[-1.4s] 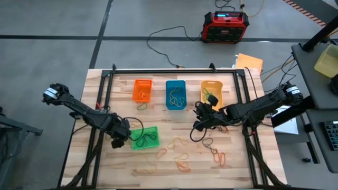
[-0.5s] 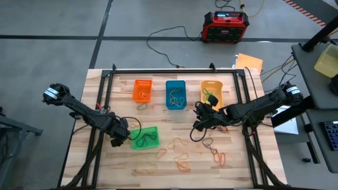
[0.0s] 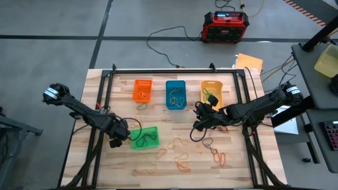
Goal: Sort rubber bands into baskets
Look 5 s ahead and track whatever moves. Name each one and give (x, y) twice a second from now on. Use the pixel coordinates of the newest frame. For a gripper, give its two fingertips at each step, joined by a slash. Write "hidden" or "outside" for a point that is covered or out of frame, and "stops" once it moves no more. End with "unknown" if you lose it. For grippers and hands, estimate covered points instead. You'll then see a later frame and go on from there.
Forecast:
robot's left gripper: (115, 132)/(116, 133) (115, 131)/(115, 134) (118, 134)/(118, 134) (115, 131)/(116, 133) (116, 132)/(118, 135) (116, 132)/(117, 134) (117, 135)/(117, 135) (117, 134)/(117, 134) (125, 129)/(125, 129) (134, 122)/(134, 122) (139, 129)/(139, 129)

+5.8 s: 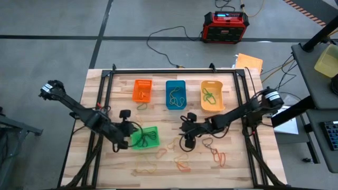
yellow rubber band: (177, 142) (177, 142) (176, 142) (177, 140) (177, 119) (176, 99) (175, 95) stops
robot's left gripper: (138, 130)/(138, 130) (138, 124)/(138, 124) (139, 125)/(139, 125) (139, 124)/(139, 124) (139, 124)/(139, 124) (139, 122)/(139, 122) (139, 122)/(139, 122) (139, 122)/(139, 122) (143, 113)/(143, 113) (139, 111)/(139, 111) (140, 110)/(140, 110)
robot's right gripper: (179, 135)/(179, 130) (177, 140)/(177, 135) (179, 138)/(179, 138) (177, 136)/(177, 136) (175, 114)/(175, 114) (180, 85)/(180, 85) (178, 84)/(179, 84) (176, 90)/(178, 86) (183, 98)/(184, 94) (182, 100)/(183, 97) (182, 100)/(183, 97)

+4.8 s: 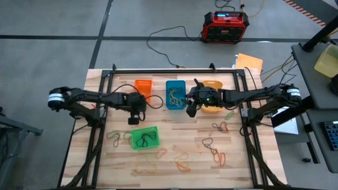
robot's left gripper: (140, 110)/(140, 110) (140, 109)/(139, 111) (139, 110)/(139, 111) (143, 110)/(143, 110) (152, 116)/(152, 116) (156, 120)/(156, 120) (158, 120)/(158, 120) (157, 114)/(157, 118) (156, 111)/(156, 116) (156, 114)/(156, 118) (152, 118)/(152, 122)
robot's right gripper: (182, 100)/(183, 97) (182, 100)/(183, 97) (182, 100)/(183, 97) (181, 103)/(182, 99) (165, 117)/(165, 112) (159, 118)/(158, 112) (159, 116)/(159, 116) (167, 110)/(167, 110) (206, 93)/(206, 93) (208, 92)/(209, 91) (204, 101)/(207, 98)

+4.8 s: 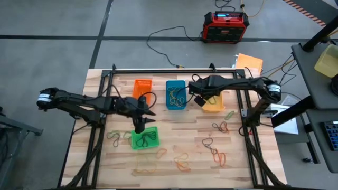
black rubber band: (209, 145) (209, 145) hidden hidden hidden hidden (167, 140) (158, 139) (149, 138) stops
robot's left gripper: (155, 116)/(155, 121) (149, 117)/(149, 122) (148, 119)/(148, 124) (149, 119)/(149, 124) (149, 119)/(149, 124) (150, 119)/(150, 124) (146, 118)/(146, 123) (141, 114)/(141, 120) stops
robot's right gripper: (207, 94)/(209, 90) (198, 124)/(199, 120) (205, 148)/(208, 144) (206, 149)/(209, 145) (207, 147)/(207, 146) (189, 142)/(189, 142) (159, 134)/(159, 134) (152, 133)/(152, 133) (149, 137)/(149, 136) (153, 138)/(153, 133) (169, 147)/(168, 142)

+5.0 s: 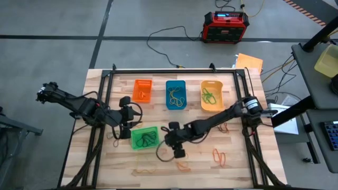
orange rubber band: (162, 153) (162, 153) (162, 153) (164, 150) (165, 137) (161, 132) (161, 130) (158, 127) (153, 121) hidden hidden
robot's left gripper: (142, 115)/(142, 121) (143, 116)/(143, 121) (143, 117)/(143, 122) (143, 117)/(143, 123) (155, 125)/(155, 131) (158, 123)/(159, 131) (163, 129)/(162, 138) (162, 132)/(162, 133) (155, 119)/(155, 119) (143, 91)/(143, 91) (142, 90)/(142, 91)
robot's right gripper: (169, 147)/(168, 142) (165, 154)/(164, 148) (166, 152)/(165, 150) (170, 149)/(170, 149) (166, 136)/(166, 136) (164, 127)/(164, 127) (163, 127)/(163, 127) (162, 125)/(162, 123) (165, 118)/(165, 110) (170, 100)/(172, 93) (171, 97)/(172, 90)

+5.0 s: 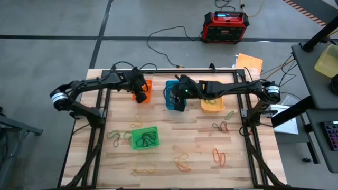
orange rubber band: (217, 156) (217, 156) (217, 156) (217, 156) (217, 156) hidden hidden hidden hidden (170, 124) (165, 119)
robot's left gripper: (142, 90)/(142, 91) (141, 88)/(143, 92) (151, 90)/(152, 94) (153, 98)/(153, 103) (154, 98)/(155, 103) (155, 99)/(156, 103) (156, 99)/(156, 104) (156, 100)/(156, 105) (160, 108)/(159, 113) (159, 114)/(157, 119) (163, 113)/(161, 122)
robot's right gripper: (171, 97)/(172, 90) (180, 105)/(182, 98) (197, 122)/(199, 115) (215, 131)/(219, 127) (217, 147)/(222, 144) (210, 158)/(216, 154) (213, 156)/(219, 152) (214, 155)/(214, 155) (184, 134)/(184, 134) (167, 121)/(167, 121) (163, 118)/(163, 118)

